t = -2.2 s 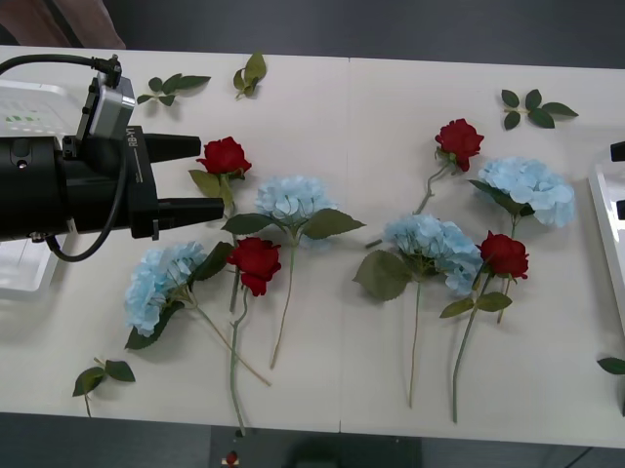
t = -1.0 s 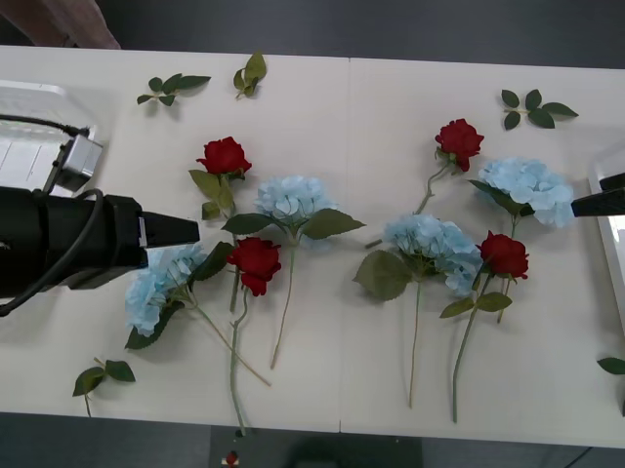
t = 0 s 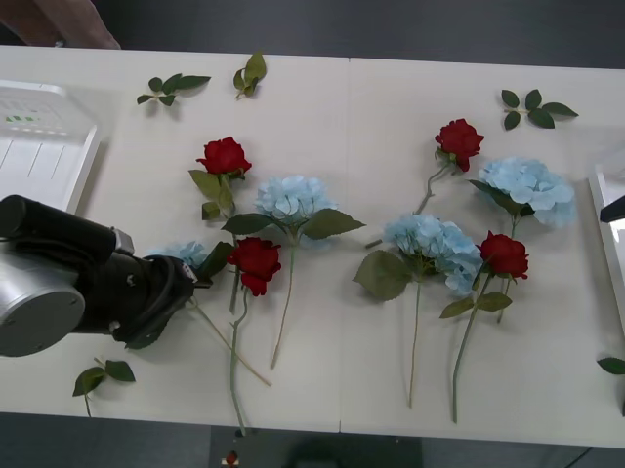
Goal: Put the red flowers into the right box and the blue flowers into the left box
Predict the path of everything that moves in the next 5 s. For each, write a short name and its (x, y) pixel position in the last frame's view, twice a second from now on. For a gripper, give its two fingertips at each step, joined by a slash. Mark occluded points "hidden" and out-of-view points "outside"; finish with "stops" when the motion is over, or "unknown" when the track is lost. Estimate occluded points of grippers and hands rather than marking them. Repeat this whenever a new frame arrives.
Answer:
blue hydrangea: (182, 296) (181, 296) (180, 296) (180, 295) (178, 296) (176, 296) (166, 295) (137, 249) (92, 172) hidden hidden
blue hydrangea: (522, 209) (522, 209) (522, 209) (522, 209) (522, 209) (522, 210) (523, 211) (530, 206) (534, 177) (512, 120) (490, 64)
robot's left gripper: (205, 284)/(160, 324) (208, 295)/(161, 328) (217, 290)/(172, 323) (216, 298)/(168, 327) (211, 306)/(161, 333) (204, 319)/(169, 335) (186, 326)/(186, 326) (152, 274)/(151, 274) (77, 193)/(77, 193) outside outside
robot's right gripper: (610, 216)/outside (560, 225)/(616, 238) (516, 224)/(572, 233) (505, 224)/(558, 235) (489, 230)/(540, 243) (488, 235)/(539, 249) (497, 239)/(530, 249) (515, 242)/(515, 242) (545, 211)/(545, 211) (559, 163)/(559, 163) (482, 113)/(482, 113)

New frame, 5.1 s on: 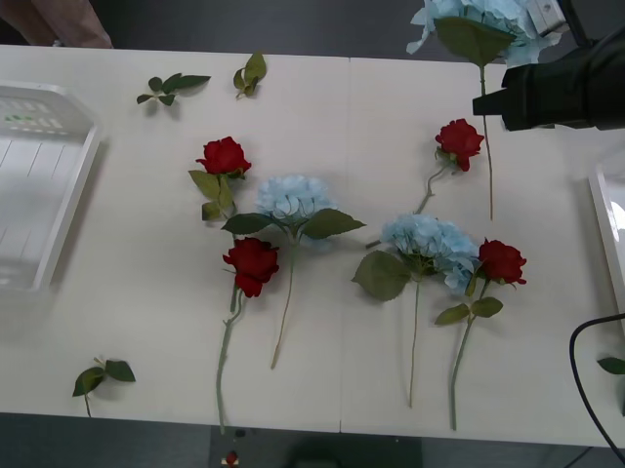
blue hydrangea: (485, 53) (440, 35) (378, 33) (328, 44) (318, 47) (316, 47) (314, 47) (311, 47) (262, 45) (142, 42) hidden
robot's left gripper: outside outside (13, 106)/outside (114, 102)/(76, 119) (223, 100)/(189, 120) (329, 116)/(281, 126) (340, 129)/(310, 134) (321, 125)/(321, 125) (320, 124)/(320, 124) (200, 89)/(200, 89) outside
robot's right gripper: (476, 103)/(476, 103) (428, 63)/(428, 64) (359, 49)/(359, 49) (314, 12)/(314, 13) (308, 16)/(308, 17) (308, 16)/(308, 17) (308, 16)/(308, 17) (308, 16)/(308, 17) (298, 1)/(316, 30) outside/(319, 34) outside/(322, 33)

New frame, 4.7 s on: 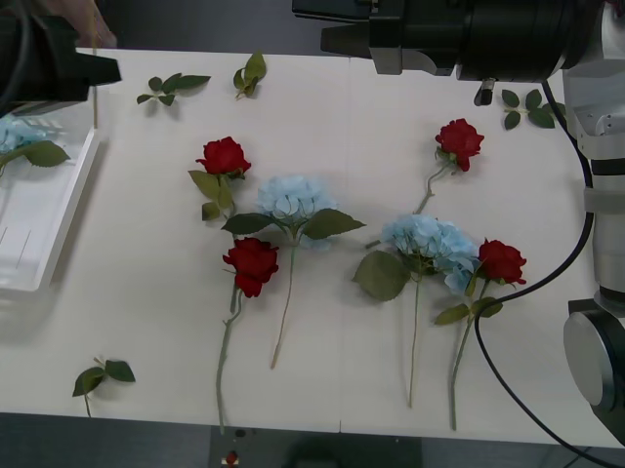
blue hydrangea: (95, 41) hidden hidden hidden (10, 183) (10, 183) (10, 183) (10, 183) (10, 183) (10, 183) hidden
robot's left gripper: (106, 70)/(106, 70) outside outside outside outside outside outside (39, 128)/outside (111, 130)/(61, 145) (180, 125)/(132, 138) (217, 141)/(169, 151)
robot's right gripper: outside/(319, 34) (328, 10)/(356, 39) (391, 84)/(431, 115) (444, 164)/(495, 194) (476, 237)/(538, 259) (500, 291)/(565, 295) (475, 315)/(537, 318) (456, 323)/(513, 324) (439, 321)/(494, 324) (439, 321)/(494, 324) (440, 329)/(494, 333)

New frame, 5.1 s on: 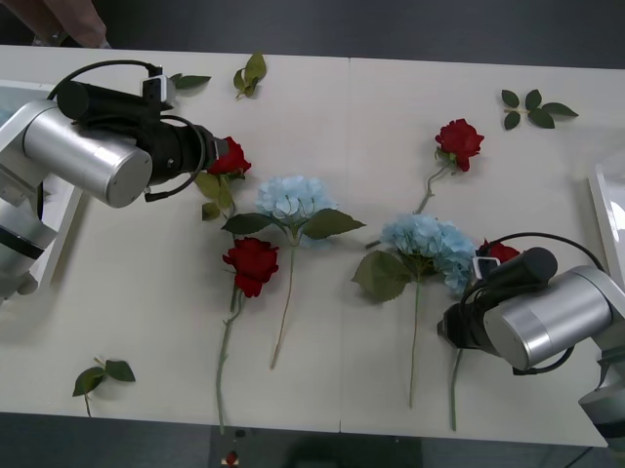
red rose with leaves: (482, 302) (506, 284) (530, 267) hidden hidden hidden hidden hidden hidden hidden hidden
red rose with leaves: (223, 195) (223, 195) (223, 195) (223, 195) (223, 195) (223, 195) (219, 197) (218, 194) (230, 114) (254, 52) (330, 44)
robot's left gripper: (223, 147)/(175, 155) (241, 168)/(193, 171) (246, 186)/(198, 187) (246, 211)/(199, 209) (246, 214)/(199, 211) (242, 220)/(198, 216) (225, 221)/(211, 220) (218, 219)/(217, 218) (230, 138)/(230, 138) (263, 62)/(263, 62) (336, 28)/(335, 28)
robot's right gripper: (442, 330)/(492, 333) (464, 326)/(466, 326) (495, 305)/(495, 306) (612, 259)/(612, 259) outside outside outside outside outside (587, 161)/outside (515, 141)/(555, 137)

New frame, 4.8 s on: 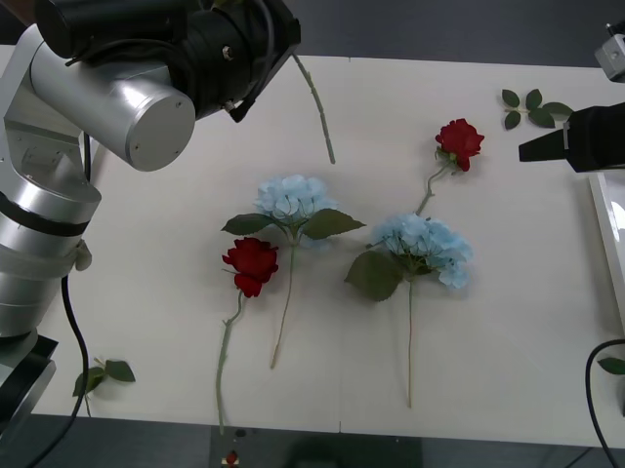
red rose with leaves: (283, 39) (399, 51) (482, 57) (494, 53) (493, 52) (491, 52) (506, 45) (580, 32) hidden hidden hidden
robot's left gripper: (290, 34)/(290, 35) (441, 48)/(441, 49) (504, 57)/(504, 57) (513, 53)/(512, 53) (511, 51)/(510, 51) (524, 42)/(498, 60) (553, 22)/(476, 75) (511, 21)/(443, 82) (349, 178)/(294, 183) (247, 290)/(199, 273) (237, 312)/(189, 292)
robot's right gripper: (526, 151)/(575, 151) (506, 137)/(533, 127) (496, 142)/(517, 130) (487, 144)/(495, 139) (490, 141)/(490, 141) (490, 141)/(491, 141) (506, 132)/(506, 132) (576, 117)/(576, 117) outside outside outside

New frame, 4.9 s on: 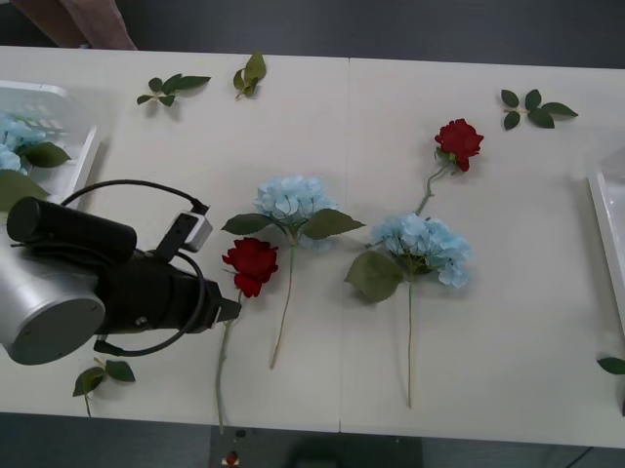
red rose with bare stem: (243, 301) (243, 301) (243, 301) (243, 301) (243, 301) (235, 297) (251, 262) (256, 199) (236, 124) (295, 94) (377, 75)
blue hydrangea: (292, 232) (292, 232) (292, 232) (292, 232) (292, 232) (292, 232) (308, 221) stops
robot's left gripper: (234, 309)/(185, 289) (236, 309)/(190, 283) (258, 300)/(213, 277) (255, 315)/(213, 287) (249, 310)/(211, 286) (232, 301)/(230, 300) (254, 277)/(253, 277) (263, 221)/(263, 221) (242, 147)/(242, 147) (291, 66)/(290, 67) (379, 41)/(379, 41)
robot's right gripper: outside outside outside outside (590, 172)/outside (494, 168)/(548, 189) (441, 180)/(492, 194) (424, 180)/(474, 192) (444, 165)/(495, 176) (485, 147)/(526, 152) (529, 126)/(544, 115)

